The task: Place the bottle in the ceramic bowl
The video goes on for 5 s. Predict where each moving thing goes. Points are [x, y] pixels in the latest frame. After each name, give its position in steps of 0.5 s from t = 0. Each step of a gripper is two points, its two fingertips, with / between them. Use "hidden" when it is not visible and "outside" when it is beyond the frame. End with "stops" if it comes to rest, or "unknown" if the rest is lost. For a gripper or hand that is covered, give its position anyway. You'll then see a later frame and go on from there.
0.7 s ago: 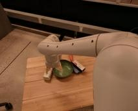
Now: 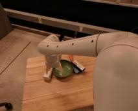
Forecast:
robot's right gripper: [48, 73]/[61, 72] [48, 73]/[61, 72] [48, 73]/[61, 72] [48, 73]/[61, 71] [46, 62]/[59, 58] [46, 61]/[58, 58] [40, 65]/[53, 62] [38, 72]/[50, 68] [40, 74]/[51, 70] [40, 74]/[51, 70] [39, 76]/[51, 72]

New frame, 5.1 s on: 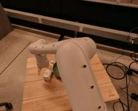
small white bottle: [49, 72] [49, 72] [49, 72] [48, 72] [49, 72] [50, 71] [47, 70] [43, 64] [56, 61] [66, 60] [65, 60]
robot's right gripper: [40, 75]/[52, 72] [41, 75]/[53, 73] [40, 78]/[52, 75] [40, 80]/[51, 77] [44, 78]/[55, 75] [48, 77]/[53, 76] [47, 76]/[48, 75] [45, 70]/[46, 70] [57, 67]/[58, 67] [68, 67]/[68, 66] [65, 67]/[71, 66]

